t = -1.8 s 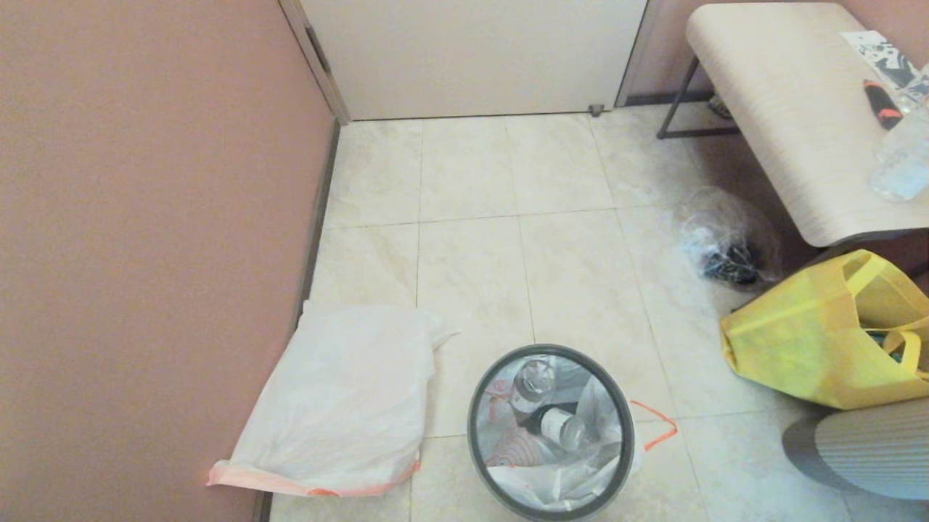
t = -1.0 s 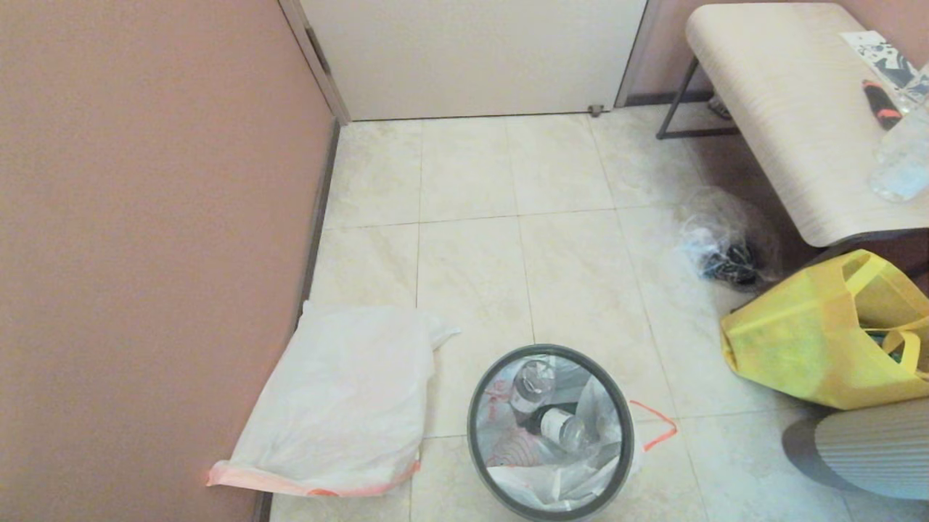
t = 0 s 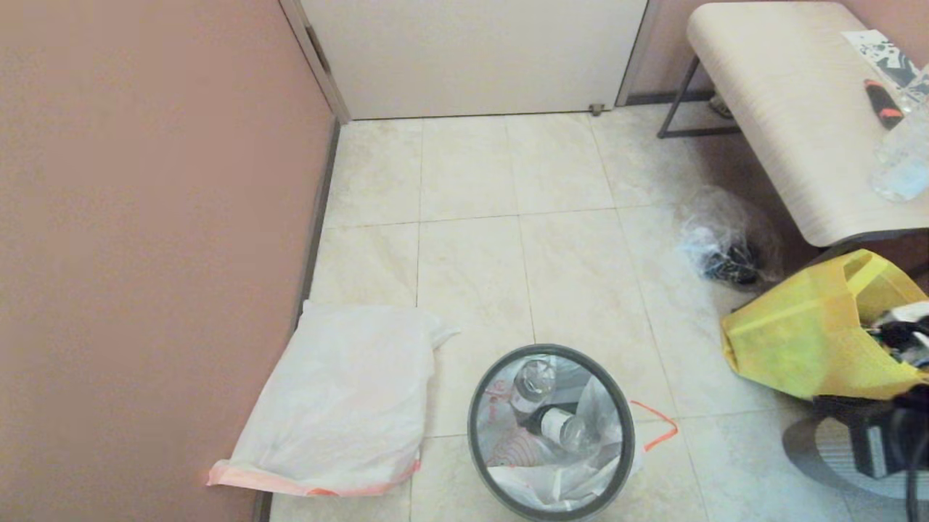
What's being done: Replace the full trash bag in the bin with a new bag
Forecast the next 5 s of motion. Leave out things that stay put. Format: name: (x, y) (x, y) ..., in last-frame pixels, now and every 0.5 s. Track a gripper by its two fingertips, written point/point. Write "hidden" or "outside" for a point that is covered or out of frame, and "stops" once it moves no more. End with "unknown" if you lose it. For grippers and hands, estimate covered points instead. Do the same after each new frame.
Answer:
gray bin rim ring: (552, 432) (552, 432) (552, 432) (553, 433) (555, 433) (562, 419) (592, 349) (621, 284) (643, 306) (656, 335) (658, 367)
robot's right gripper: (817, 394)/(819, 394) (680, 385)/(681, 385) (624, 399)/(653, 388) (611, 408)/(647, 392) (628, 393)/(630, 392) (627, 389)/(629, 388) (635, 362)/(637, 361) (716, 254)/(718, 253) (734, 268)/(736, 268) (715, 320)/(717, 320) (704, 350)/(733, 346)

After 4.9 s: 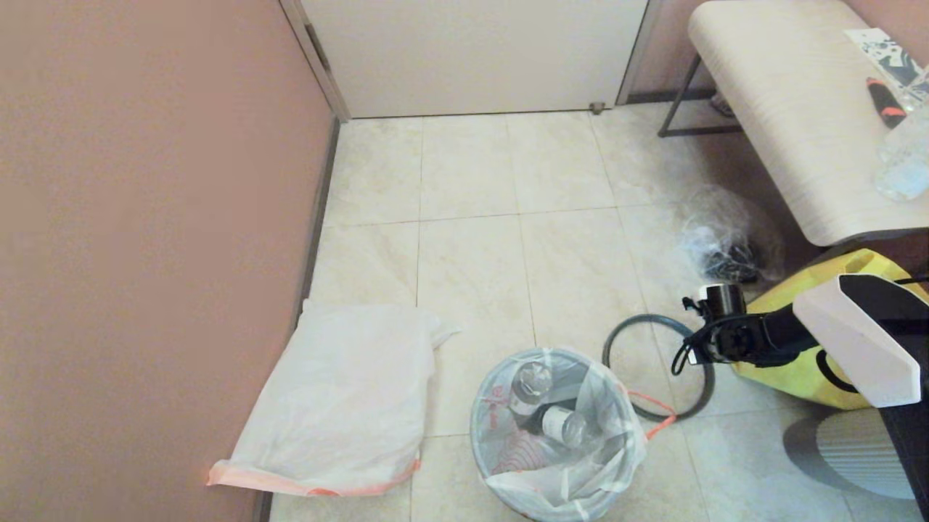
robot's left gripper: outside outside outside outside outside (39, 479)/(41, 480) (282, 403)/(283, 404) (419, 396)/(427, 399) (436, 385)/(471, 399) (445, 395)/(490, 412) (469, 406)/(490, 414)
robot's right gripper: (704, 348)/(729, 345) (713, 361)/(750, 356) (773, 369)/(774, 368) (889, 399)/(891, 398) outside outside outside outside outside (898, 409)/(900, 409) (869, 407)/(871, 407)

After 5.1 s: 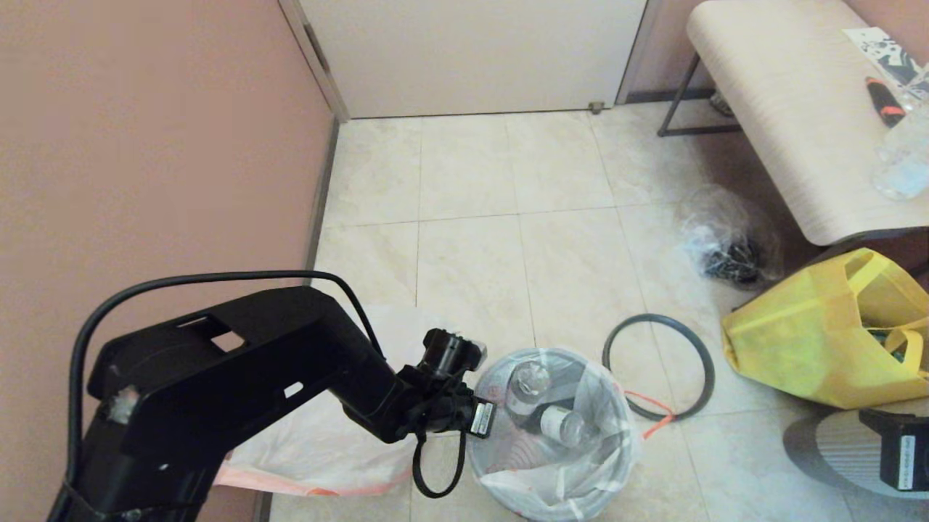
full white drawstring trash bag: (555, 432) (547, 428) (540, 413) (539, 413) (538, 413) (537, 413) (537, 412) (538, 412) (542, 409) (539, 401) (535, 397)
black round trash bin: (550, 432) (542, 427) (536, 413) (535, 413) (534, 413) (533, 413) (532, 414) (532, 415) (536, 412) (534, 405) (532, 404)
robot's left gripper: (475, 408)/(485, 413) (476, 399)/(481, 400) (469, 389)/(475, 390) (462, 394)/(468, 395) (459, 398)/(464, 399) (458, 399)/(464, 400) (456, 404)/(462, 405) (455, 408)/(461, 409) (451, 406)/(459, 407) (451, 392)/(459, 394) (452, 398)/(460, 400)
robot's right gripper: (866, 408)/(868, 408) (819, 406)/(821, 406) (701, 405)/(733, 405) (636, 398)/(685, 395) (634, 381)/(687, 379) (627, 377)/(657, 374) (622, 371)/(623, 372) (617, 356)/(618, 357) (606, 342)/(606, 343) (594, 340)/(595, 341) (577, 341)/(577, 342)

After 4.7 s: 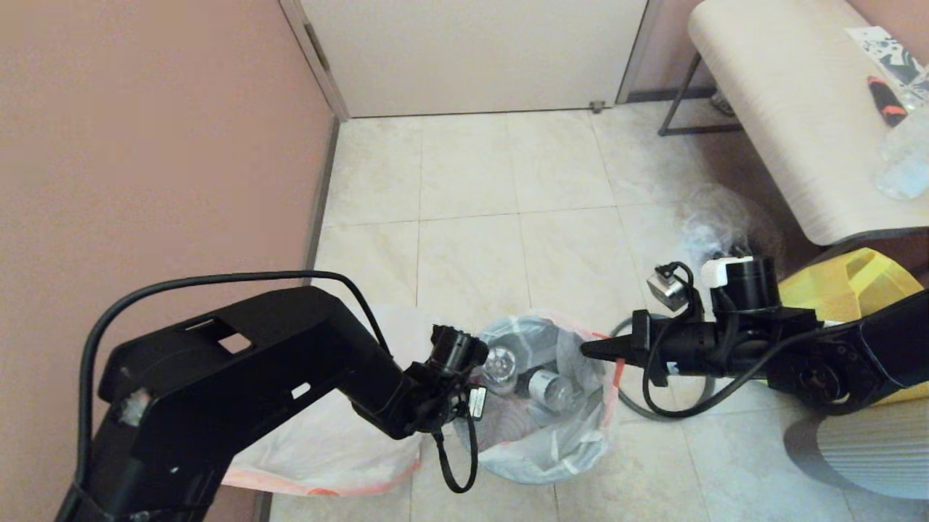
full white drawstring trash bag: (537, 399) (534, 396) (531, 394) (526, 390) (530, 385) (520, 378) (555, 326) (614, 252) (672, 178) (764, 147) (672, 235)
black round trash bin: (533, 403) (531, 405) (530, 406) (526, 407) (521, 390) (515, 381) stops
robot's left gripper: (450, 394)/(458, 396) (454, 397)/(461, 400) (450, 394)/(458, 395) (455, 379)/(462, 380) (458, 370)/(475, 372) (431, 367)/(476, 371) (345, 469)/(377, 469) (366, 510)/(367, 509) (375, 497)/(377, 497) (375, 500)/(375, 500) (370, 515)/(371, 515)
robot's right gripper: (585, 343)/(586, 344) (576, 340)/(576, 340) (570, 333)/(571, 333) (568, 322)/(569, 323) (571, 314)/(571, 314) (572, 317)/(573, 318) (574, 291)/(575, 292) (670, 61)/(671, 64) outside outside (751, 124)/(760, 124)

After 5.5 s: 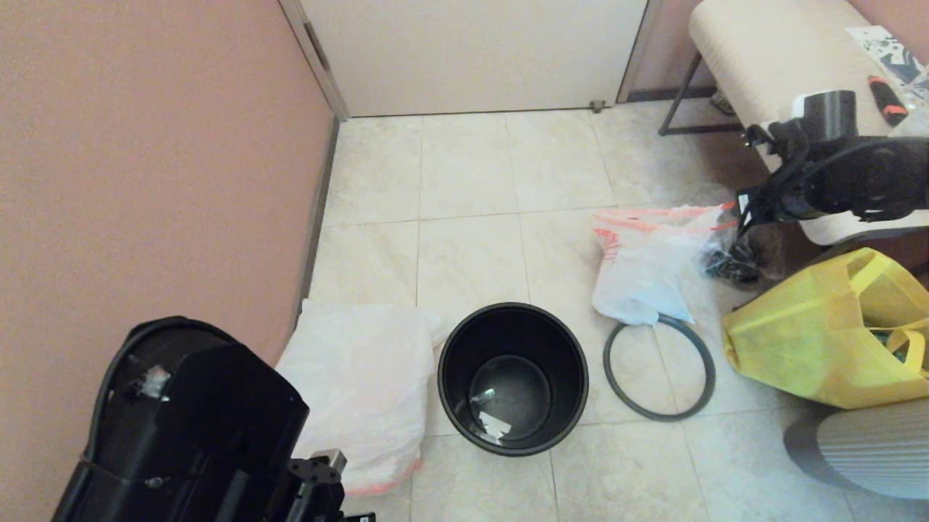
full white drawstring trash bag: (649, 261) (657, 283) (649, 289) (666, 217) (667, 228) (649, 275) (637, 286) (639, 261) (649, 214) (663, 201) (755, 186)
robot's right gripper: (739, 208)/(790, 200) (711, 195)/(777, 219) (721, 87)/(755, 150) (755, 24)/(751, 106) (739, 68)/(732, 138) (707, 158)/(744, 201) (684, 177)/(756, 184) (663, 145)/(728, 169) outside/(766, 41) outside/(755, 20) outside

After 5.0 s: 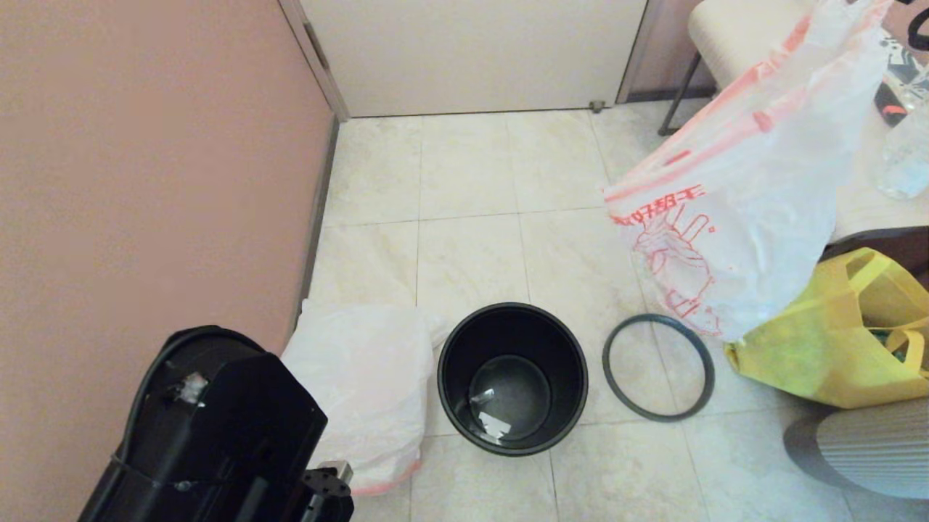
full white drawstring trash bag: (755, 186) (744, 194) (764, 177) (713, 216) (621, 279) (590, 314) (618, 317) (614, 330) (611, 313) (633, 312) (658, 313)
robot's right gripper: outside outside outside outside/(739, 8) (658, 138)/(688, 185) (669, 218)/(737, 216) (728, 232)/(817, 229) (715, 254)/(803, 262) (683, 223)/(754, 264) (697, 200)/(768, 259) (687, 198)/(756, 254)

